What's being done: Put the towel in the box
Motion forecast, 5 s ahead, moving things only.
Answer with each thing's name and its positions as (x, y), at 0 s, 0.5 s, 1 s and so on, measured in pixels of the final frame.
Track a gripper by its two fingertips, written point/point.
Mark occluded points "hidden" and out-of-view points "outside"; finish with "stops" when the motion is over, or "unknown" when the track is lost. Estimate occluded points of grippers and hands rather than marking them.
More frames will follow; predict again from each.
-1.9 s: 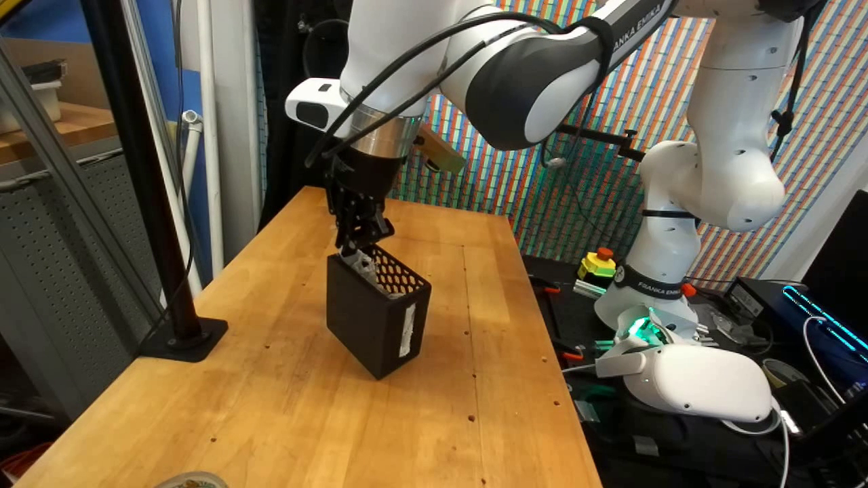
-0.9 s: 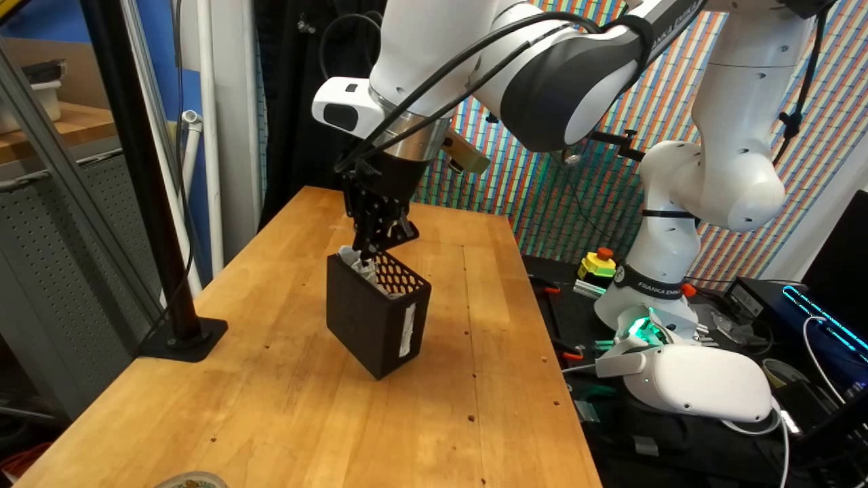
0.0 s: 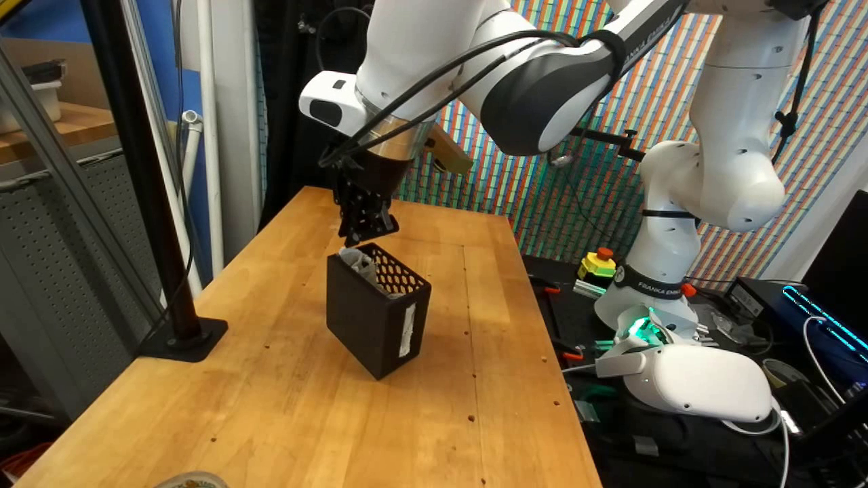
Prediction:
black perforated box: (377, 310) (377, 310) (378, 312) (384, 322) (388, 326) stops
grey towel: (373, 285) (373, 285) (374, 287) (381, 299) (386, 304) (386, 307) (385, 308) (385, 308) (385, 309) (390, 313) (390, 316)
gripper: (344, 234)/(350, 244) (345, 247)/(351, 256) (345, 250)/(352, 259) (348, 259)/(355, 269) (350, 266)/(357, 275) (349, 271)/(357, 280) (354, 273)/(362, 283) (364, 278)/(372, 287) (372, 288)/(380, 297) (382, 316)/(391, 325) (383, 311)/(391, 318)

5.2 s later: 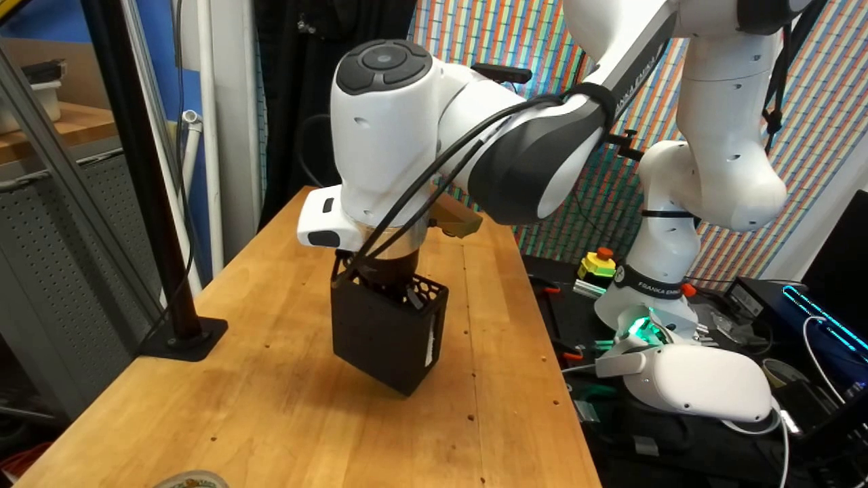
black perforated box: (388, 325) (384, 325) (366, 323) stops
grey towel: (388, 316) (384, 314) (366, 306) (366, 306) (366, 306) (366, 306) (366, 307) (366, 308) (366, 311) stops
gripper: (383, 311)/(390, 318) (377, 310)/(384, 318) (343, 270)/(350, 279) (327, 189)/(344, 214) (329, 203)/(353, 236) (347, 253)/(353, 261) (344, 269)/(353, 278) (352, 299)/(360, 307) (354, 307)/(363, 314) stops

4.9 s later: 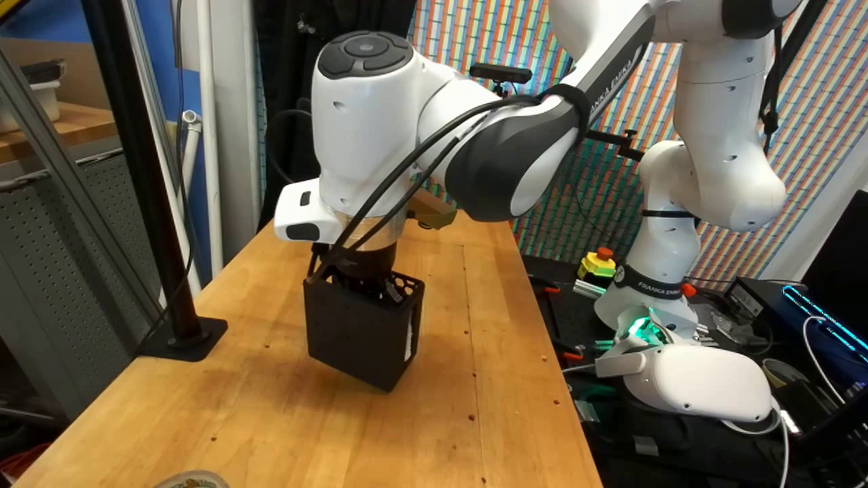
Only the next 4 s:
black perforated box: (362, 321) (356, 319) (339, 309) (346, 322) (351, 333) (344, 328) stops
grey towel: (362, 313) (356, 311) (339, 301) (346, 313) (351, 323) (344, 314) stops
gripper: (359, 310)/(367, 316) (345, 302)/(357, 313) (325, 289)/(338, 303) (328, 293)/(343, 308) (339, 309)/(346, 316) (327, 294)/(333, 302) (313, 270)/(319, 279) (301, 244)/(307, 253) (298, 239)/(307, 253)

